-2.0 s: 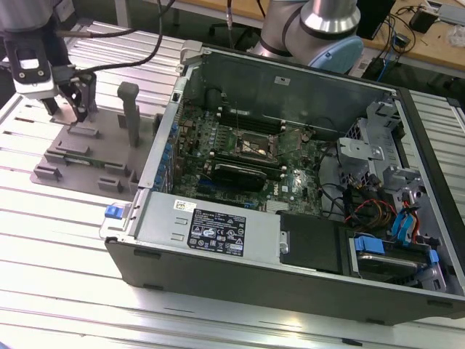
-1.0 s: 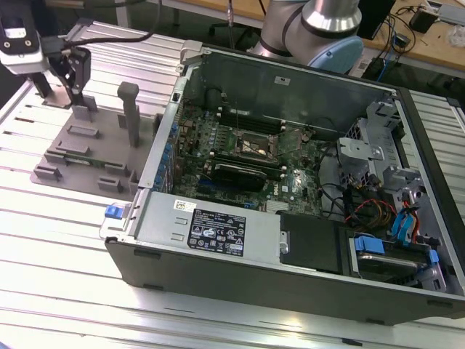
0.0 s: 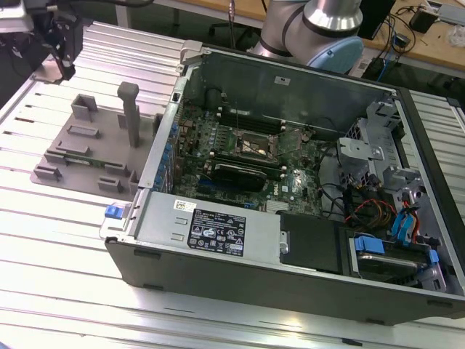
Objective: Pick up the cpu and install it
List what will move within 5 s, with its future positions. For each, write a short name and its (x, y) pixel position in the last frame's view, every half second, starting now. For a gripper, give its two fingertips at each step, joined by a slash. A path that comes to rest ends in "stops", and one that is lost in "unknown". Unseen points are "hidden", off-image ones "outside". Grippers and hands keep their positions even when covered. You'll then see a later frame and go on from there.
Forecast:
silver square CPU: (47, 72) (40, 52) (35, 38) (36, 36) (39, 35) (52, 36) (63, 38) (73, 40) (83, 42) (95, 45) (108, 48)
black two-finger gripper: (32, 68)/(68, 77) (22, 47)/(62, 57) (17, 34)/(59, 44) (18, 32)/(60, 42) (21, 30)/(63, 40) (34, 31)/(74, 42) (45, 33)/(84, 44) (55, 36)/(93, 46) (65, 38)/(103, 49) (77, 41)/(114, 51) (91, 44)/(128, 55)

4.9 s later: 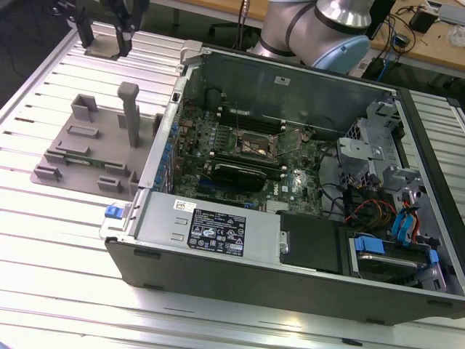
silver square CPU: (105, 47) (122, 50) (138, 53) (154, 56) (169, 59) (184, 62) (201, 66) (216, 70) (231, 74) (245, 78) (250, 84)
black two-finger gripper: (87, 44)/(124, 54) (104, 48)/(141, 57) (121, 52)/(157, 61) (136, 55)/(172, 64) (151, 59)/(187, 67) (166, 63)/(202, 70) (182, 67)/(218, 74) (198, 71)/(233, 79) (212, 75)/(247, 83) (227, 78)/(262, 86) (232, 85)/(267, 93)

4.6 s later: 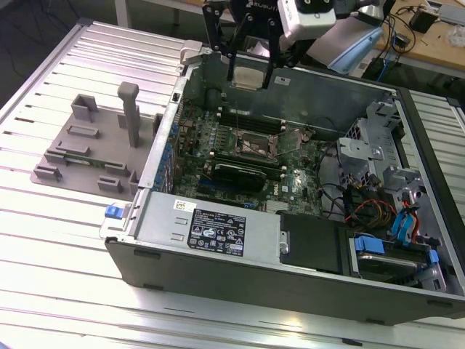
silver square CPU: (248, 79) (251, 85) (254, 92) (259, 100) (264, 105) (265, 108) (265, 112) stops
black two-finger gripper: (230, 79)/(264, 87) (233, 86)/(267, 94) (236, 93)/(270, 101) (242, 100)/(275, 108) (247, 106)/(279, 113) (249, 109)/(280, 116) (249, 113)/(279, 119) (248, 115)/(278, 121) stops

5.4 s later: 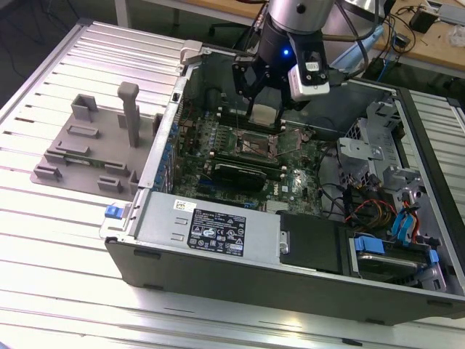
black two-finger gripper: (248, 115)/(277, 124) (249, 114)/(277, 126) (250, 113)/(276, 128) (251, 112)/(275, 129) (252, 111)/(274, 130) (254, 110)/(274, 130) (256, 110)/(272, 131) (257, 110)/(271, 132) (259, 110)/(270, 132) stops

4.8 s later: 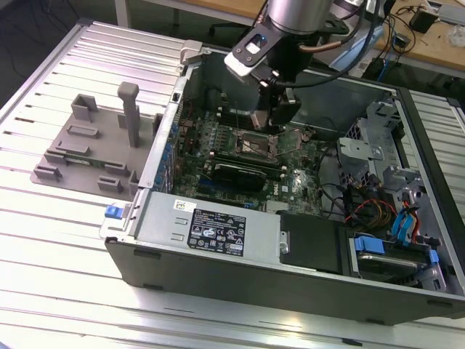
silver square CPU: (263, 120) (263, 121) (262, 122) (262, 123) (262, 124) (261, 126) (260, 129) (260, 131) (260, 133) stops
black two-finger gripper: (261, 111)/(267, 134) (261, 112)/(266, 135) (262, 113)/(265, 135) (262, 114)/(264, 136) (263, 114)/(263, 137) (263, 116)/(262, 139) (262, 119)/(261, 141) (262, 122)/(260, 144) (262, 124)/(260, 145) stops

